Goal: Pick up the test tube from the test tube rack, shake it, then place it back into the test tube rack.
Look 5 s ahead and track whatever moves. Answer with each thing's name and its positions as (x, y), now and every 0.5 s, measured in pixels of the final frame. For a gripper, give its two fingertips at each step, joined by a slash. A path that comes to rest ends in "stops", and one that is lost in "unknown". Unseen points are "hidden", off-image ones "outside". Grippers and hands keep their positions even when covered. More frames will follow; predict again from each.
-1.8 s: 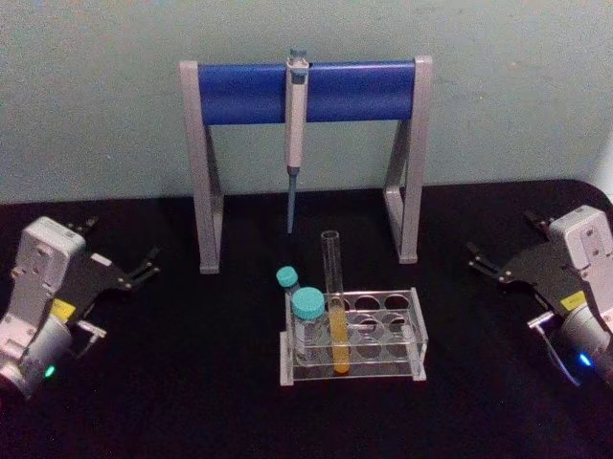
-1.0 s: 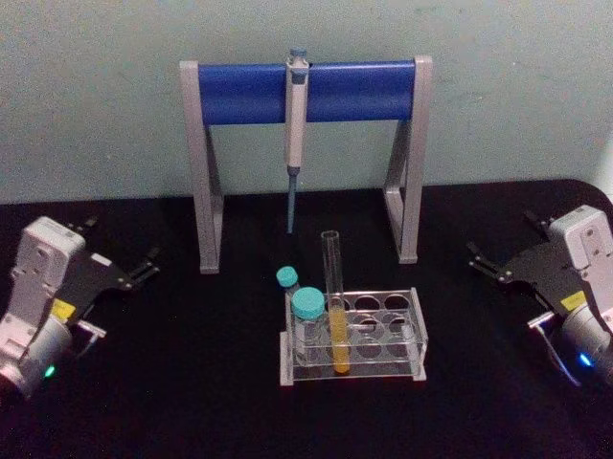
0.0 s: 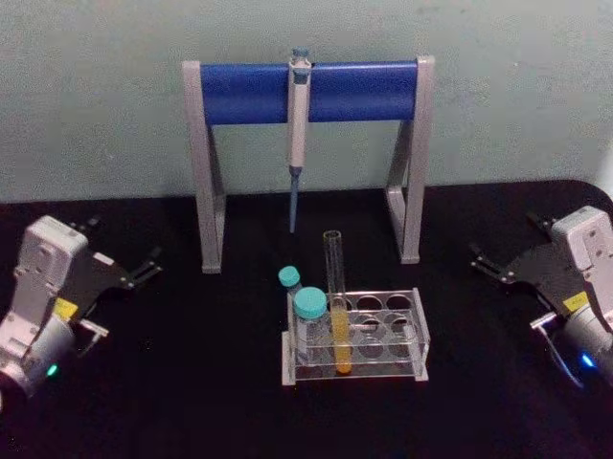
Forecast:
robot's right gripper: (476, 245)/(529, 215) (476, 245)/(529, 215) (476, 245)/(529, 215) (476, 247)/(530, 217) (460, 279)/(513, 247) (403, 299)/(451, 264) (351, 301)/(394, 264) (328, 287)/(370, 252) (316, 286)/(357, 249) (313, 286)/(353, 249) (315, 283)/(351, 251)

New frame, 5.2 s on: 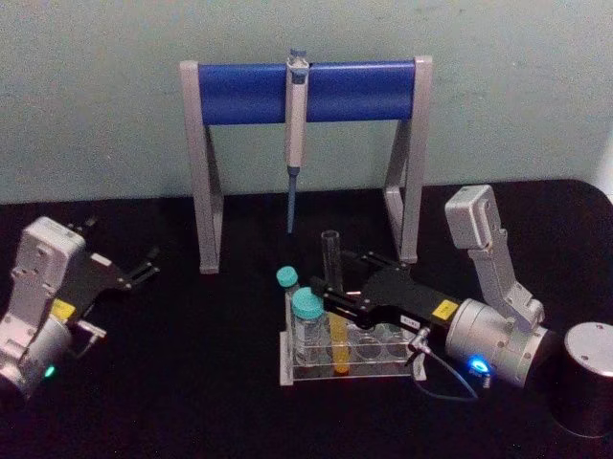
glass test tube with orange liquid: (336, 302) (339, 300) (340, 299) (342, 291) (352, 262) (376, 216) (376, 201) (398, 204) (378, 213) (368, 211) (389, 192)
robot's right gripper: (318, 280)/(348, 253) (329, 271)/(340, 262) (331, 270)/(341, 262) (334, 263)/(344, 253) (344, 238)/(355, 227) (373, 183)/(385, 174) (373, 172)/(385, 165) (390, 170)/(402, 162) (382, 212)/(393, 203) (358, 169)/(369, 161) (381, 163)/(393, 155)

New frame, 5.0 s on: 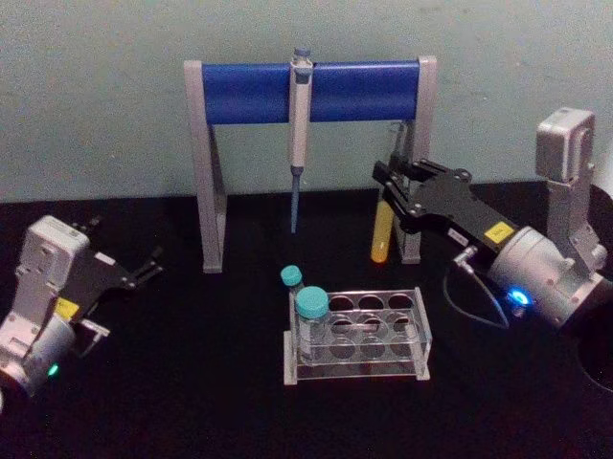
glass test tube with orange liquid: (389, 192) (379, 225) (366, 212) (377, 191) (398, 205) (368, 229) (370, 212) (372, 195) (370, 199) (361, 234) (353, 262)
robot's right gripper: (381, 163)/(393, 155) (390, 203)/(402, 194) (350, 182)/(361, 173) (366, 159)/(378, 152) (397, 179)/(409, 171) (352, 195)/(363, 186) (364, 155)/(376, 147) (372, 154)/(384, 146) (371, 159)/(383, 151) (360, 212)/(370, 201) (346, 236)/(357, 225)

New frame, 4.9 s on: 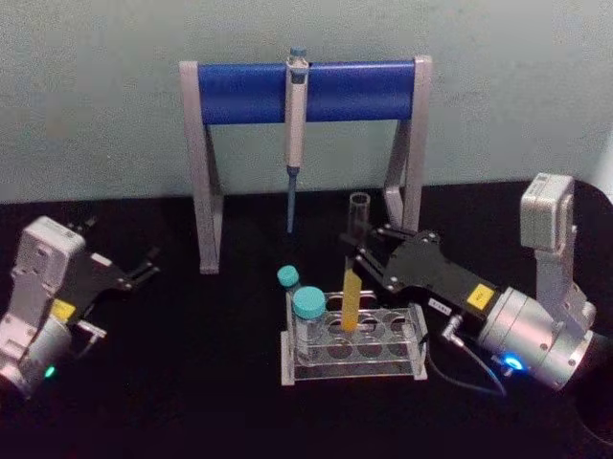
glass test tube with orange liquid: (354, 262) (348, 263) (343, 269) (340, 286) (338, 292) (337, 296) (336, 300) stops
robot's right gripper: (349, 235)/(359, 224) (341, 237)/(351, 226) (336, 245)/(345, 235) (332, 261)/(342, 251) (330, 270)/(340, 260) (330, 273)/(340, 264) (329, 274)/(340, 264) (318, 282)/(348, 254) (313, 288)/(354, 250) (324, 243)/(368, 201) (440, 188)/(500, 163)

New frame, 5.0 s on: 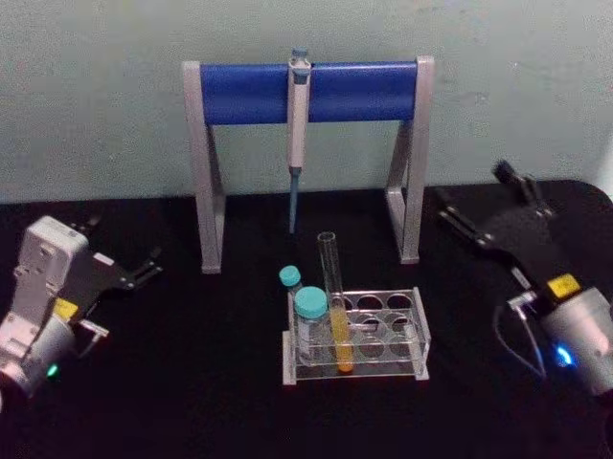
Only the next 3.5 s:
robot's right gripper: (440, 188)/(500, 163) (453, 276)/(510, 262) (443, 305)/(497, 292) stops

